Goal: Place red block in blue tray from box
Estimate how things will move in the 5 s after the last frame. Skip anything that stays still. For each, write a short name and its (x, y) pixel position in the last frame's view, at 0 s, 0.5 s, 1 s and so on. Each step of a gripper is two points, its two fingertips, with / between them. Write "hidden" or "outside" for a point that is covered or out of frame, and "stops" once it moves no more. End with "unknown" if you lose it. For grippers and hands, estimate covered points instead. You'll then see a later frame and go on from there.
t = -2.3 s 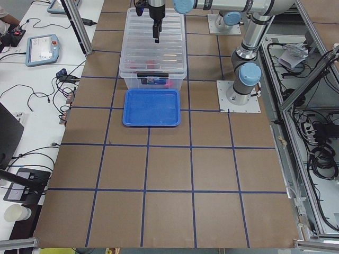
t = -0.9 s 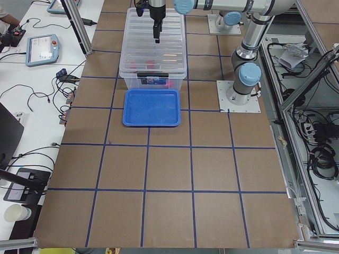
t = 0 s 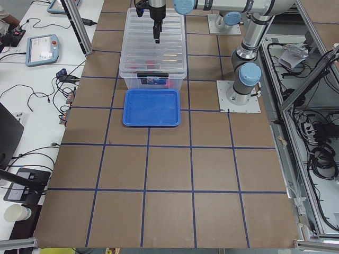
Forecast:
robot's right gripper: outside outside outside outside outside (156, 1)/outside (154, 3)/outside (154, 3)/outside (153, 6)/outside stops

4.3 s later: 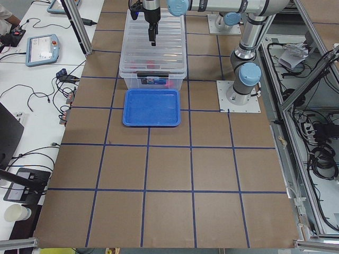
clear plastic box lid: (154, 40) (154, 40) (154, 40) (154, 40) (154, 40) (154, 40) (154, 37) (154, 33) (155, 27) (156, 22) (156, 18)
robot's left gripper: (154, 46)/(156, 36) (154, 47)/(156, 36) (154, 47)/(156, 36) (154, 48)/(156, 37) (154, 48)/(156, 37) (154, 48)/(156, 38) (154, 48)/(156, 38) (153, 49)/(155, 38) (150, 55)/(152, 45) (150, 59)/(152, 49) (151, 64)/(153, 54)
robot's right gripper: (153, 7)/outside (153, 6)/outside (153, 7)/outside (154, 9)/(157, 1) (155, 11)/(158, 4) (156, 12)/(159, 4) (156, 11)/(158, 3) (156, 7)/outside (157, 1)/outside outside outside

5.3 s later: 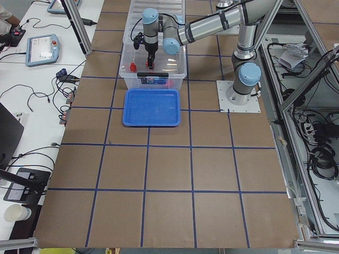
red block: hidden hidden hidden hidden hidden hidden (154, 57) (153, 63) (150, 88) (151, 102) (152, 112)
robot's left gripper: (151, 69)/(153, 59) (152, 74)/(154, 64) (152, 78)/(153, 68) (151, 80)/(152, 71) (150, 78)/(150, 74) (149, 74)/(150, 70) (151, 60)/(151, 56) (151, 60)/(152, 56) (148, 91)/(148, 86) (149, 110)/(150, 106) (148, 112)/(149, 106)

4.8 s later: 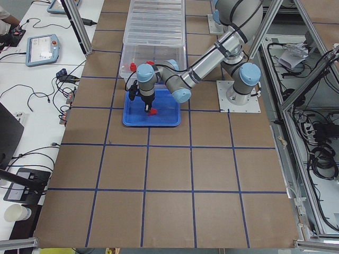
clear plastic box lid: (156, 17) (156, 17) (156, 17) (156, 17) (156, 18) (156, 19) (155, 23) (155, 27) (154, 30) (154, 34) (154, 37)
robot's left gripper: (150, 113)/(150, 107) (146, 106)/(148, 94) (147, 72)/(151, 60) (154, 41)/(159, 31) (162, 40)/(166, 30) (162, 41)/(166, 31) (159, 40)/(161, 30) stops
robot's right gripper: outside outside outside outside outside outside outside (160, 3)/outside (160, 8)/(161, 1) stops

